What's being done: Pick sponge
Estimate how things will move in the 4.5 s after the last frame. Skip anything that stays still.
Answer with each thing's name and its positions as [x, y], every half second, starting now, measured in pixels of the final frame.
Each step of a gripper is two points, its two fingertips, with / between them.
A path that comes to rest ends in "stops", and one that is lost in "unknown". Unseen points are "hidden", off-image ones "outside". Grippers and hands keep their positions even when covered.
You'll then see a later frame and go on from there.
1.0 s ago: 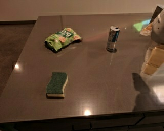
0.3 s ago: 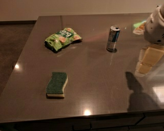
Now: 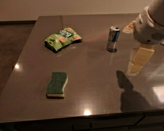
green and yellow sponge: [57, 85] [57, 85] [57, 85] [57, 85] [57, 85] [57, 85] [57, 85] [58, 83] [58, 82] [58, 75]
robot gripper: [131, 74]/[124, 31] [116, 74]/[104, 33] [98, 76]/[81, 40] [89, 81]/[70, 47] [80, 89]/[58, 57] [73, 93]/[51, 64] [69, 94]/[48, 69] [67, 90]/[52, 71] [65, 85]/[56, 73] [66, 79]/[56, 66]

